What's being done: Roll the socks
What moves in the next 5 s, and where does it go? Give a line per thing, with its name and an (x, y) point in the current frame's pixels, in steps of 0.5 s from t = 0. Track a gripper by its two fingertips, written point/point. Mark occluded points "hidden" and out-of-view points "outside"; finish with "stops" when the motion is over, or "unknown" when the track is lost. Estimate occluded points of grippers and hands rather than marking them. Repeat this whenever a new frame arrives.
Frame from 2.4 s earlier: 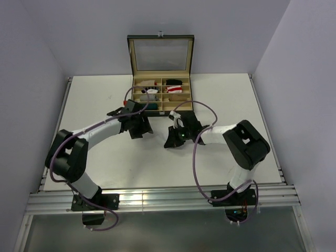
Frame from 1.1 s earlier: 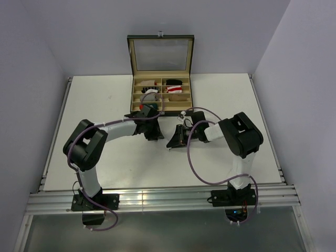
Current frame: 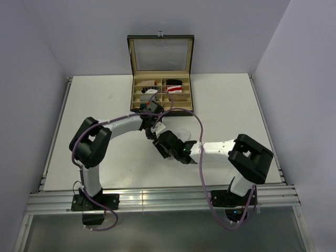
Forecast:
robot's left gripper: (157, 140)/(162, 139) (156, 139)/(161, 138) (147, 138)/(159, 133) (153, 138)/(164, 133) (158, 138)/(167, 134) (157, 136)/(167, 132) (160, 136)/(169, 134) (157, 136)/(165, 135) (162, 140)/(168, 139) (166, 139)/(172, 138) (167, 139)/(173, 139)
robot's right gripper: (161, 149)/(167, 144) (165, 146)/(165, 146) (168, 143)/(168, 143) (172, 145)/(172, 145) (172, 145)/(172, 145) (173, 146)/(173, 146) (173, 146)/(173, 146) (173, 146)/(173, 146) (173, 146)/(173, 146) (174, 143)/(177, 145) (174, 139)/(180, 138)

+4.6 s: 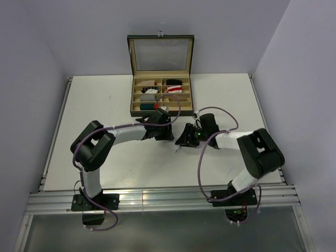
robot's left gripper: (167, 139)/(173, 138) (167, 139)/(173, 139) (167, 140)/(173, 139) (163, 139)/(171, 137) (157, 134)/(168, 130) (164, 141)/(174, 138) (169, 140)/(175, 138) (172, 141)/(176, 140) (172, 141)/(176, 140) (167, 142)/(171, 142) (168, 142)/(171, 142)
robot's right gripper: (176, 143)/(180, 144) (174, 142)/(180, 140) (171, 148)/(177, 145) (173, 145)/(173, 145) (175, 143)/(175, 143) (177, 144)/(177, 145) (177, 144)/(177, 144) (184, 141)/(186, 141) (188, 140)/(190, 141) (185, 133)/(187, 134) (183, 129)/(187, 129)

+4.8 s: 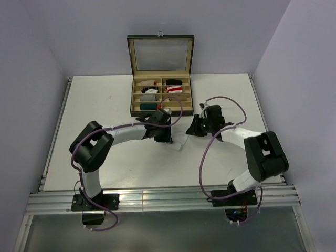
white socks: (177, 141) (175, 140) (173, 139) (171, 139) (167, 137) (163, 136) (160, 136) (161, 137) (163, 140) (164, 140) (166, 140)
robot's left gripper: (168, 142)/(171, 142) (168, 141)/(171, 141) (168, 141)/(171, 141) (165, 141)/(169, 141) (163, 141)/(166, 141) (149, 140)/(152, 139) (144, 137)/(153, 134) (138, 131)/(148, 127) (148, 141)/(158, 138) (154, 139)/(162, 137) (156, 139)/(164, 137)
robot's right gripper: (186, 132)/(188, 133) (174, 141)/(179, 138) (170, 145)/(175, 141) (167, 147)/(173, 144) (166, 147)/(170, 145) (155, 145)/(158, 143) (156, 143)/(156, 143) (162, 143)/(162, 143) (163, 144)/(163, 144) (164, 143)/(164, 143) (169, 140)/(172, 138)

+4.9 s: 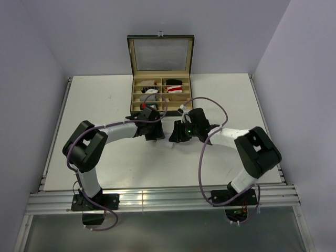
white socks: (166, 140) (164, 140) (161, 139) (158, 137) (156, 139) (156, 142) (156, 142) (156, 142) (158, 142) (161, 142) hidden
robot's left gripper: (156, 139)/(164, 137) (157, 138)/(164, 136) (156, 134)/(163, 133) (146, 133)/(156, 130) (136, 141)/(146, 137) (142, 141)/(151, 138) (144, 140)/(154, 136) (145, 138)/(155, 134) (148, 140)/(155, 137) (154, 137)/(159, 136) (155, 137)/(160, 136)
robot's right gripper: (169, 140)/(172, 139) (165, 146)/(169, 142) (163, 142)/(168, 138) (162, 138)/(162, 138) (158, 140)/(158, 140) (156, 144)/(156, 144) (157, 144)/(158, 144) (157, 144)/(157, 145) (157, 144)/(157, 144) (163, 141)/(169, 139) (159, 148)/(166, 142)

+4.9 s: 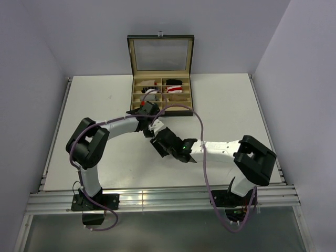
white socks: hidden hidden hidden hidden (163, 144) (168, 130) (173, 115) (176, 106) stops
robot's left gripper: (155, 137)/(160, 136) (155, 137)/(161, 136) (156, 137)/(162, 136) (153, 135)/(161, 134) (131, 112)/(144, 105) (91, 104)/(106, 94) (82, 117)/(99, 107) stops
robot's right gripper: (159, 147)/(167, 141) (159, 147)/(166, 140) (159, 145)/(165, 139) (162, 143)/(162, 142) (164, 146)/(166, 144) (176, 111)/(177, 109) (182, 105)/(183, 103) (179, 108)/(179, 106) (177, 111)/(179, 104) (178, 110)/(179, 102) (177, 114)/(178, 106)

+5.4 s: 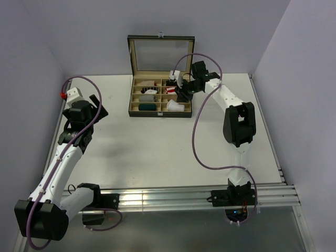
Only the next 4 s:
robot's left gripper: (84, 116)/(101, 107) (84, 116)/(101, 107) (85, 116)/(102, 107) (85, 116)/(102, 107) (85, 116)/(102, 107) (85, 116)/(102, 107) (76, 111)/(94, 101) (41, 111)/(63, 98) (34, 127)/(55, 113)
robot's right gripper: (176, 102)/(177, 99) (172, 97)/(172, 97) (172, 103)/(172, 103) (171, 108)/(171, 108) (171, 107)/(171, 107) (172, 104)/(173, 103) (201, 71)/(212, 66) (249, 91)/(273, 98) (254, 110)/(276, 116)

